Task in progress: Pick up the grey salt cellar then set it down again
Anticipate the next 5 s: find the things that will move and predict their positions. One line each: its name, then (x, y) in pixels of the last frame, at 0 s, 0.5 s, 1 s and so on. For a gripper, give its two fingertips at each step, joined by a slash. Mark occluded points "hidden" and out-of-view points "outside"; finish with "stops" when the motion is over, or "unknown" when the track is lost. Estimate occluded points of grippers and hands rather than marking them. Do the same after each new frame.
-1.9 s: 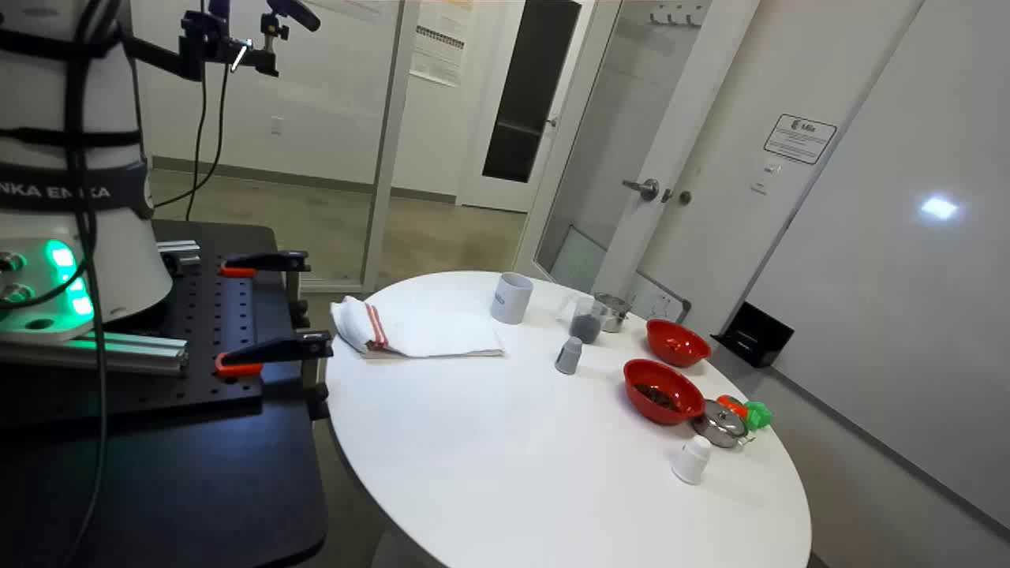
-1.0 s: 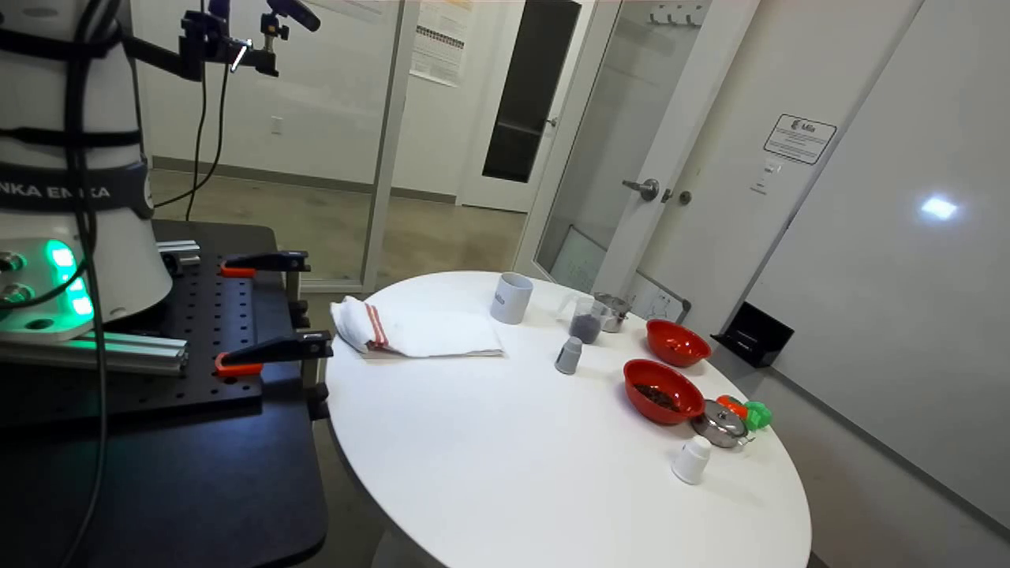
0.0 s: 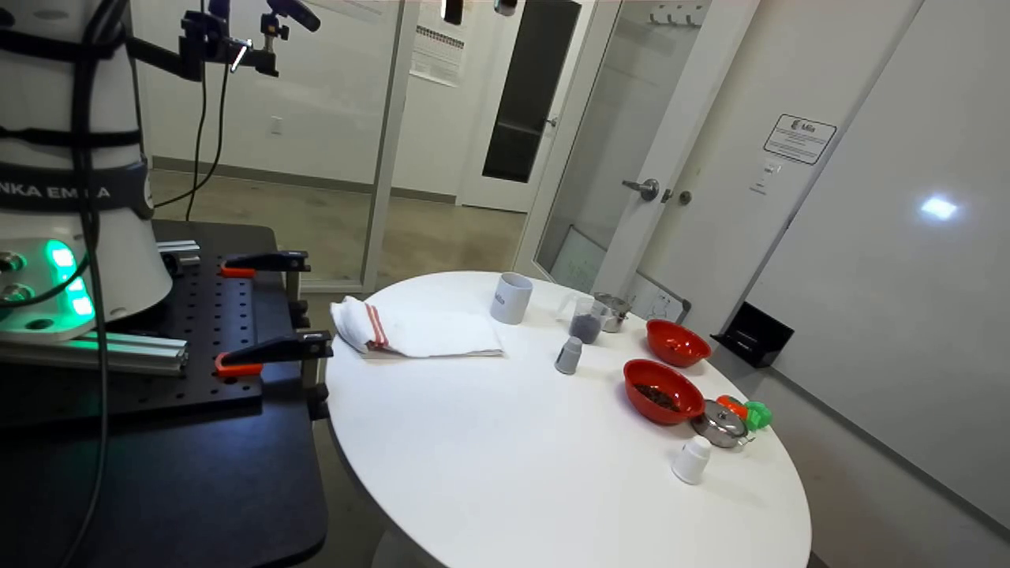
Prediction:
gripper: (509, 13)/(459, 24) (522, 100)/(473, 94) (528, 107)/(479, 101) (558, 108)/(508, 103) (586, 152)/(536, 143) (594, 183)/(546, 171) (595, 187)/(550, 175) (610, 223)/(572, 208) (629, 248)/(592, 233) (635, 253)/(597, 239) (634, 258)/(597, 243)

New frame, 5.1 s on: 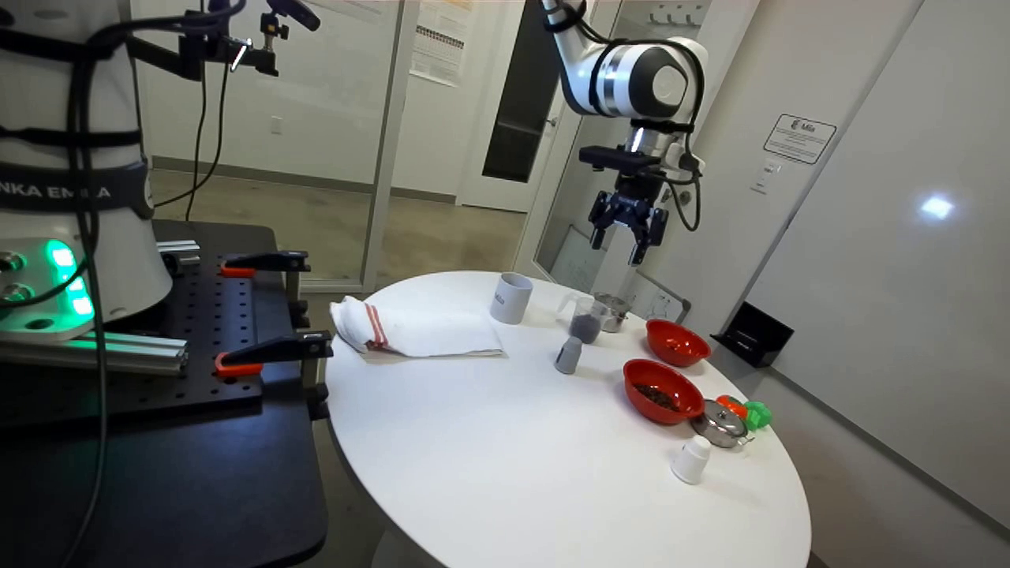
gripper: (632, 265)/(597, 250) (621, 297)/(589, 280) (607, 322)/(578, 301) (597, 330)/(569, 308) (596, 338)/(568, 316) (593, 346)/(565, 323) (588, 353)/(563, 333) (585, 347)/(575, 339) (589, 339)/(589, 339) (600, 335)/(590, 327) (604, 342)/(582, 324)

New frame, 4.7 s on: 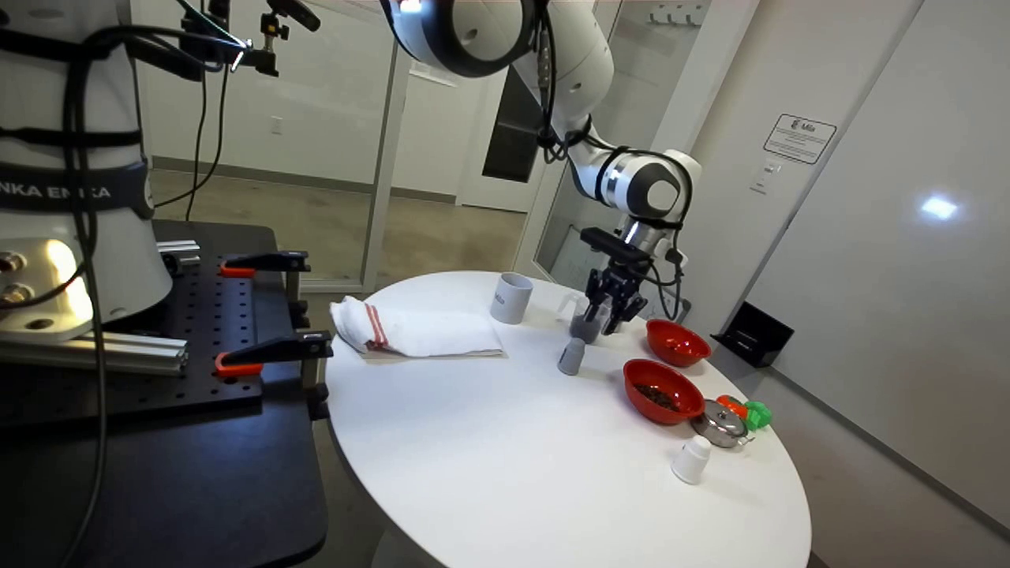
grey salt cellar: (571, 357) (571, 357) (571, 357) (583, 342) (594, 326) (600, 306) (600, 306) (596, 313) (584, 311) (595, 307) (616, 312)
gripper: (605, 334)/(589, 323) (602, 349)/(575, 328) (587, 360)/(566, 343) (584, 350)/(573, 341) (605, 322)/(594, 314) (609, 298)/(597, 291) (610, 297)/(599, 291) (609, 308)/(603, 303) (585, 298)/(583, 293) (598, 297)/(601, 295) (621, 300)/(629, 300)

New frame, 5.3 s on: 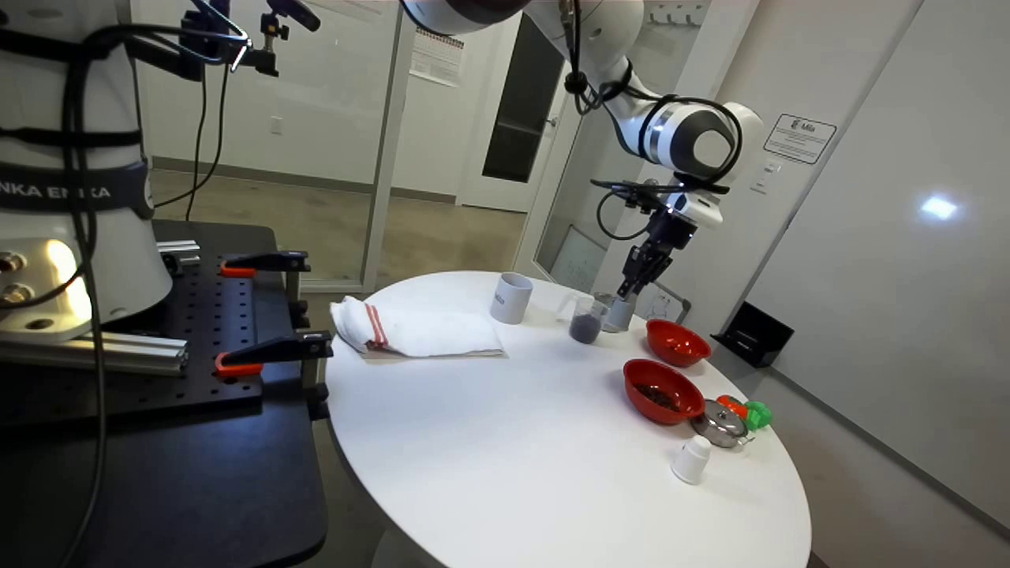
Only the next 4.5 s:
grey salt cellar: (622, 311) (631, 314) (632, 310) (633, 306) (622, 323) (611, 342) (610, 351) (606, 349) (592, 360) (589, 363)
gripper: (621, 299)/(629, 300) (628, 301)/(638, 303) (633, 298)/(648, 302) (629, 293)/(643, 298) (625, 294)/(639, 298) (604, 321)/(617, 326) (608, 339)/(621, 340) (604, 338)/(616, 337) (591, 349)/(603, 349) (586, 351)/(603, 351)

